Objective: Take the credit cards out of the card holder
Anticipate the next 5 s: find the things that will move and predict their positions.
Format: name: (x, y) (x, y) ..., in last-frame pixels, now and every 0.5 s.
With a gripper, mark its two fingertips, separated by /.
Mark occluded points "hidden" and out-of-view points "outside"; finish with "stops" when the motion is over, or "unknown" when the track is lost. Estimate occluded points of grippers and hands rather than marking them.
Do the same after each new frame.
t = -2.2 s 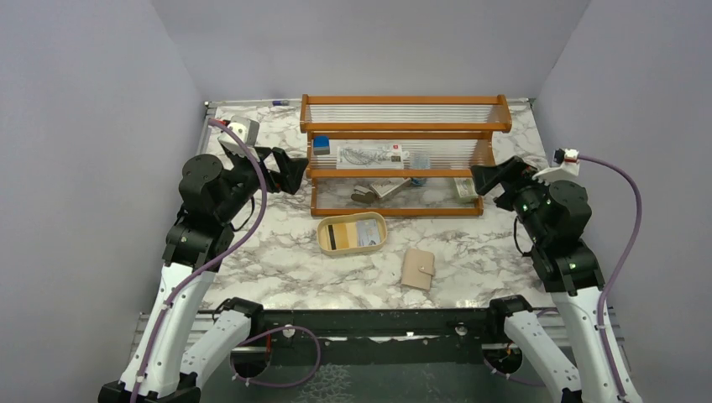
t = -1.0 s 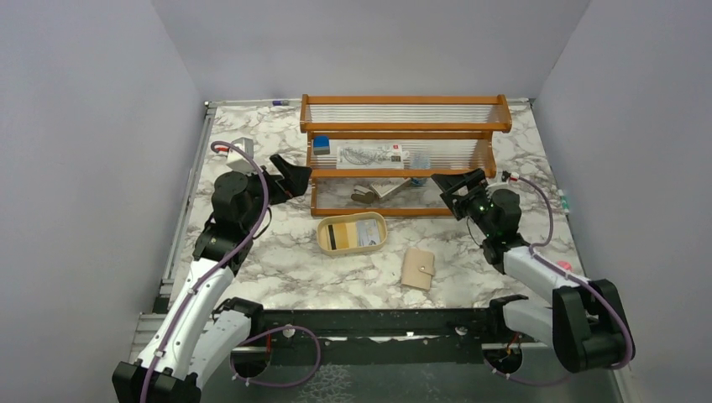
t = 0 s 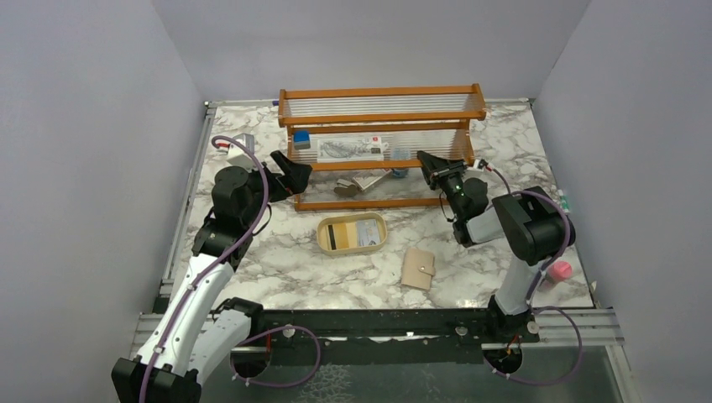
wooden rack with stationery: (382, 148) (329, 130) (268, 120) (253, 120) (253, 120) (252, 117) (251, 113) (247, 110) (247, 110) (249, 107) (260, 92)
robot's left gripper: (283, 173)/(310, 166) (277, 167)/(305, 161) (265, 174)/(296, 167) (261, 175)/(291, 165) (275, 164)/(292, 147) (282, 136)/(285, 121) (282, 120)/(280, 107) (269, 107)/(267, 94) (268, 106)/(268, 97) (296, 108)/(297, 101) (308, 87)/(308, 86)
robot's right gripper: (418, 153)/(418, 154) (376, 125)/(376, 126) (309, 116)/(310, 117) (300, 122)/(305, 135) (367, 99)/(367, 111) (405, 117)/(405, 126) (420, 125)/(422, 134) (416, 130)/(419, 139) (414, 133)/(417, 142) stops

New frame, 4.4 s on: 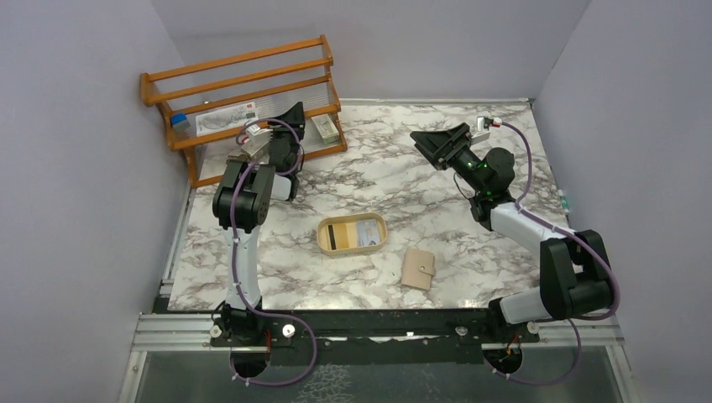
wooden rack with stationery: (247, 110) (258, 95) (261, 93) (254, 112) (253, 121) (244, 122) (230, 121) stops
robot's left gripper: (297, 108)/(298, 101) (303, 90)/(303, 89) (313, 91)/(314, 90) (306, 102)/(306, 101) (302, 110)/(302, 109) (298, 104)/(298, 103) (274, 105)/(276, 97) (284, 114)/(294, 98) (305, 131)/(322, 118) (297, 173)/(324, 161) (293, 200)/(321, 190)
robot's right gripper: (413, 133)/(417, 142) (414, 135)/(417, 144) (414, 137)/(417, 146) (414, 138)/(416, 147) (413, 139)/(415, 148) (409, 144)/(412, 153) (407, 149)/(411, 157) (406, 172)/(420, 175) (381, 210)/(395, 208) (383, 221)/(395, 218) (375, 225)/(384, 223)

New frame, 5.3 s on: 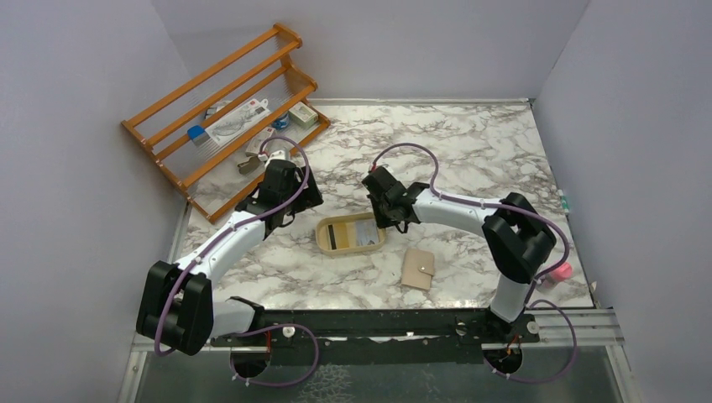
beige oval tray with cards: (350, 234) (345, 218) (363, 174) (366, 153) (366, 155) stops
robot's left gripper: (292, 203)/(321, 194) (293, 203)/(322, 195) (293, 190)/(323, 185) (305, 173)/(334, 176) (311, 178)/(339, 181) (309, 186)/(337, 189) (315, 176)/(342, 179) (311, 181)/(339, 184) (273, 138)/(304, 140) (278, 140)/(308, 139) (299, 132)/(329, 136)
robot's right gripper: (380, 222)/(382, 222) (377, 208)/(378, 208) (391, 170)/(391, 170) (392, 150)/(393, 150) (391, 149)/(392, 148) (387, 153)/(395, 152) (384, 119)/(411, 115) (391, 214)/(422, 211) (420, 263)/(450, 266) (419, 264)/(442, 264) (416, 270)/(438, 269)

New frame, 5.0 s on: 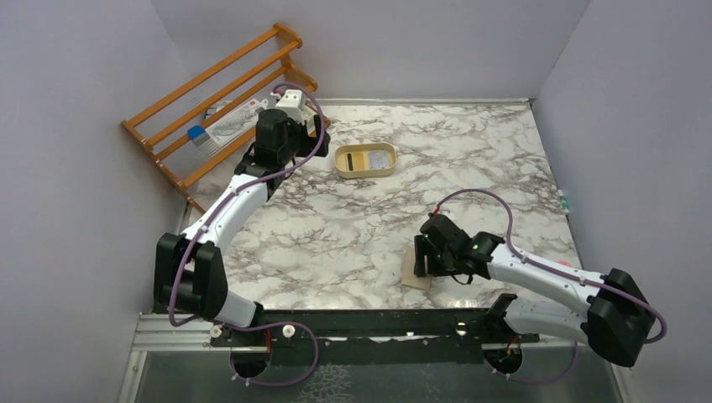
tan card holder: (418, 269) (414, 267) (392, 242) (358, 224) (360, 217) (352, 218) (346, 208) (342, 205) (343, 200) stops
robot's left gripper: (300, 133)/(330, 136) (331, 178)/(358, 184) (336, 239)/(360, 241) (346, 219)/(368, 222) (329, 216)/(349, 213) (345, 209)/(345, 209) (340, 202)/(340, 202) (335, 198)/(335, 198) (336, 194)/(336, 194) stops
robot's right gripper: (416, 271)/(438, 269) (421, 270)/(425, 270) (400, 244)/(400, 244) (368, 231)/(368, 231) (367, 221)/(367, 221) (362, 222)/(362, 222) (378, 207)/(388, 202) (368, 210)/(380, 203) (360, 208)/(367, 207) (356, 201)/(360, 200) (352, 202)/(354, 202)

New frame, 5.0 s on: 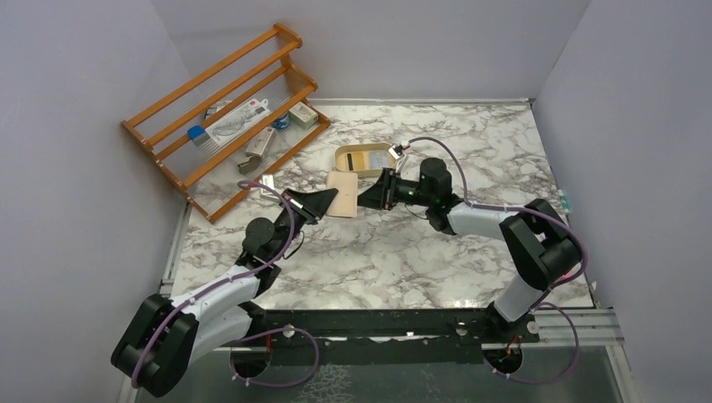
tan card holder: (343, 195) (344, 196) (343, 196) (343, 197) (343, 197) (344, 196) (343, 195) (342, 200) (361, 218) (365, 233) (382, 239)
robot's left gripper: (337, 189)/(337, 189) (336, 190)/(336, 190) (336, 190)/(336, 190) (337, 191)/(337, 191) (338, 190)/(338, 190) (338, 190)/(338, 190) (338, 189)/(338, 189) (332, 199)/(341, 194) (333, 211)/(344, 203) (331, 216)/(342, 208) (327, 214)/(342, 207)
robot's right gripper: (352, 202)/(354, 202) (352, 210)/(356, 208) (366, 202)/(370, 199) (364, 200)/(367, 198) (361, 200)/(364, 198) (359, 202)/(362, 201) (354, 201)/(355, 200) (357, 204)/(357, 204) (365, 213)/(365, 213) (369, 228)/(369, 228) (400, 238)/(400, 238)

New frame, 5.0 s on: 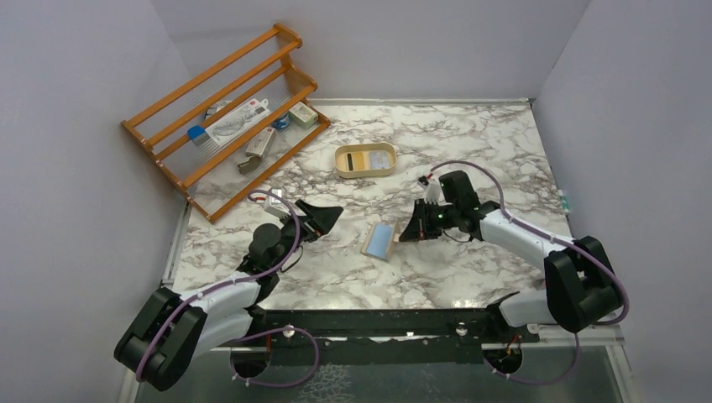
tan card holder: (384, 239) (403, 239) (407, 240) (403, 237) (382, 185) (385, 175) (389, 168) (387, 165) (380, 170) stops
robot's left gripper: (327, 214)/(342, 207) (328, 213)/(344, 207) (330, 212)/(346, 207) (331, 214)/(347, 208) (341, 201)/(350, 193) (345, 163)/(339, 155) (353, 155)/(340, 146) (371, 157)/(355, 147) (358, 149)/(342, 143) (347, 147)/(334, 143) (348, 147)/(338, 144)
robot's right gripper: (401, 239)/(401, 239) (418, 238)/(440, 242) (411, 243)/(433, 250) (414, 245)/(414, 245) (388, 187)/(388, 187) (391, 181)/(391, 181) (394, 175)/(394, 175) (391, 172)/(391, 171) (392, 178)/(392, 178) stops

